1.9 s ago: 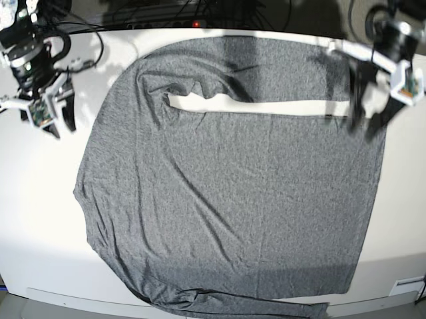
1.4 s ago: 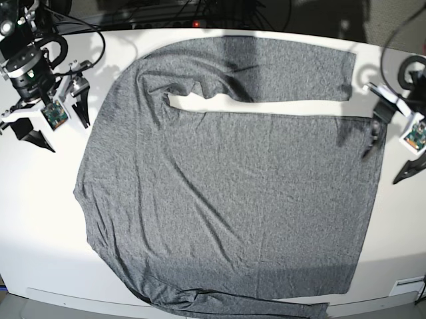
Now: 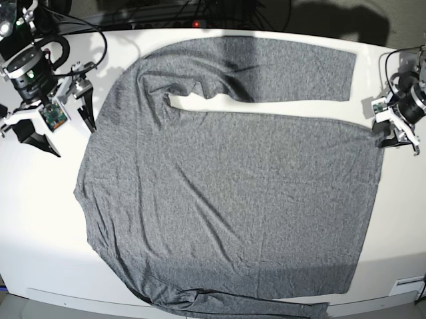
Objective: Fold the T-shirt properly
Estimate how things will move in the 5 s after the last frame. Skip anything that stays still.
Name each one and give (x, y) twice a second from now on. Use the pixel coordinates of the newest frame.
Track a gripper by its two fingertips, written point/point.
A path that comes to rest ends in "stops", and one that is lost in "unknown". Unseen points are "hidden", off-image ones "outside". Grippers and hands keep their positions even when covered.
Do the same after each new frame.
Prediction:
grey long-sleeved T-shirt: (228, 179) (228, 179) (228, 179) (228, 179) (228, 179) (228, 178) (227, 186) (226, 195) (225, 204) (224, 210) (223, 214)
robot's left gripper: (376, 124)/(373, 109) (375, 113)/(375, 112) (375, 114)/(375, 113) (375, 114)/(374, 113) (372, 115)/(372, 114) (372, 119)/(371, 119) (372, 142)/(371, 141) (383, 182)/(382, 181) (368, 190)/(368, 190) (376, 198)/(376, 198) (386, 202)/(385, 202)
robot's right gripper: (96, 126)/(68, 151) (114, 93)/(97, 125) (122, 44)/(119, 73) (128, 53)/(127, 74) (137, 51)/(137, 51) (141, 71)/(141, 72) (140, 125)/(139, 126) (125, 150)/(124, 151) (141, 206)/(140, 206) (126, 213)/(125, 213) (121, 218)/(120, 218)

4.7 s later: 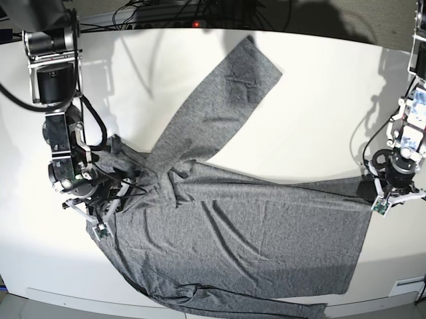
robot's left gripper: (385, 206)/(384, 205) (385, 201)/(384, 201) (367, 218)/(366, 217) (350, 223)/(349, 223) (359, 224)/(359, 223) (360, 225)/(357, 224) (360, 231)/(352, 226) (365, 241)/(356, 238) (306, 183)/(295, 177) (217, 86)/(209, 76) (214, 78)/(203, 65)
robot's right gripper: (124, 214)/(123, 214) (114, 226)/(113, 226) (111, 229)/(110, 229) (105, 230)/(105, 230) (100, 229)/(99, 230) (107, 232)/(90, 236) (102, 232)/(84, 237) (92, 229)/(75, 232) (89, 233)/(72, 237) (92, 244)/(74, 248) (92, 255)/(73, 260)

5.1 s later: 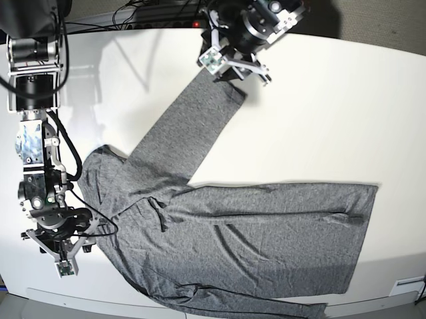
grey long-sleeved T-shirt: (219, 219) (220, 219) (220, 220) (221, 223) (221, 229) (222, 233) (223, 234) stops
robot's left gripper: (212, 77)/(200, 62) (209, 76)/(197, 61) (217, 87)/(211, 79) (223, 90)/(223, 90) (224, 136)/(223, 136) (251, 204)/(251, 204) (283, 243)/(283, 242) (309, 264)/(309, 263) (312, 279)/(312, 278) (345, 255)/(345, 254) (320, 242)/(320, 242)
robot's right gripper: (92, 254)/(73, 259) (91, 252)/(73, 257) (91, 252)/(73, 257) (91, 252)/(73, 256) (92, 253)/(73, 257) (92, 255)/(74, 259) (95, 254)/(76, 258) (95, 254)/(76, 258) (99, 251)/(80, 254) stops

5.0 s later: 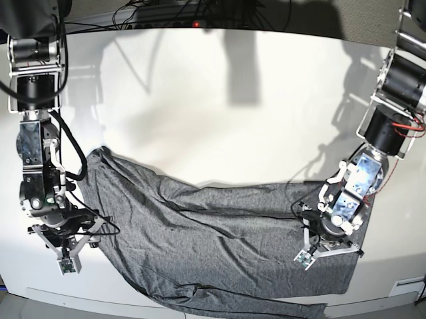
robot's left gripper: (320, 242)/(320, 242) (320, 259)/(320, 259) (323, 224)/(323, 224) (323, 228)/(322, 227) (333, 247)/(333, 246) (337, 259)/(337, 259) (337, 256)/(336, 256) (343, 224)/(337, 216) (369, 221)/(360, 216) (371, 221)/(361, 221) (367, 196)/(358, 196)
robot's right gripper: (98, 249)/(80, 253) (100, 252)/(82, 255) (100, 252)/(81, 255) (117, 251)/(98, 254) (121, 251)/(103, 254) (121, 250)/(103, 253) (121, 250)/(103, 253) (121, 248)/(103, 252) (127, 213)/(110, 215) (142, 195)/(125, 196) (114, 193)/(98, 194)

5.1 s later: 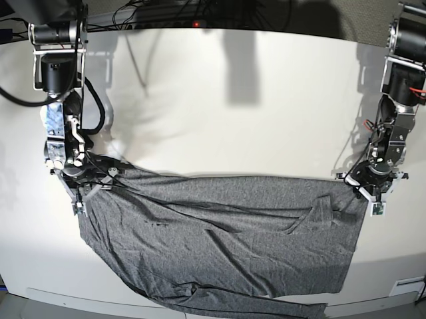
grey long-sleeved T-shirt: (221, 233) (220, 233) (221, 225) (223, 216) (224, 206) (227, 185) (228, 158) (227, 147) (227, 141) (227, 136) (227, 136)
robot's left gripper: (367, 196)/(358, 196) (356, 218)/(345, 217) (332, 198)/(322, 198) (344, 179)/(334, 178) (355, 157)/(345, 156) (360, 128)/(350, 126) (349, 79)/(339, 76) (348, 49)/(338, 45) (350, 52)/(339, 48) (349, 56)/(339, 51) (359, 67)/(349, 62)
robot's right gripper: (113, 193)/(97, 194) (145, 215)/(129, 215) (151, 189)/(134, 191) (152, 176)/(136, 178) (147, 134)/(131, 140) (127, 102)/(111, 107) (118, 77)/(101, 82) (96, 63)/(79, 69) (95, 70)/(78, 75) (96, 78)/(78, 84) (96, 78)/(78, 84)

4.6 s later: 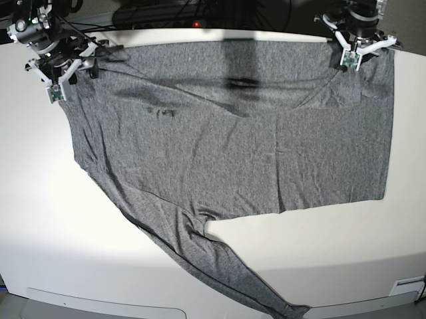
robot's left gripper: (349, 57)/(338, 52) (362, 68)/(352, 62) (364, 96)/(353, 91) (367, 162)/(355, 157) (375, 215)/(340, 207) (393, 251)/(356, 245) (367, 263)/(337, 248) (396, 246)/(375, 236) (397, 201)/(379, 203) (378, 187)/(359, 190) (365, 192)/(346, 192)
robot's right gripper: (96, 78)/(78, 84) (96, 78)/(78, 84) (94, 102)/(76, 108) (111, 140)/(93, 147) (124, 181)/(96, 193) (132, 216)/(102, 228) (164, 254)/(133, 262) (157, 251)/(125, 259) (162, 247)/(131, 255) (167, 240)/(137, 250) (166, 239)/(136, 249)

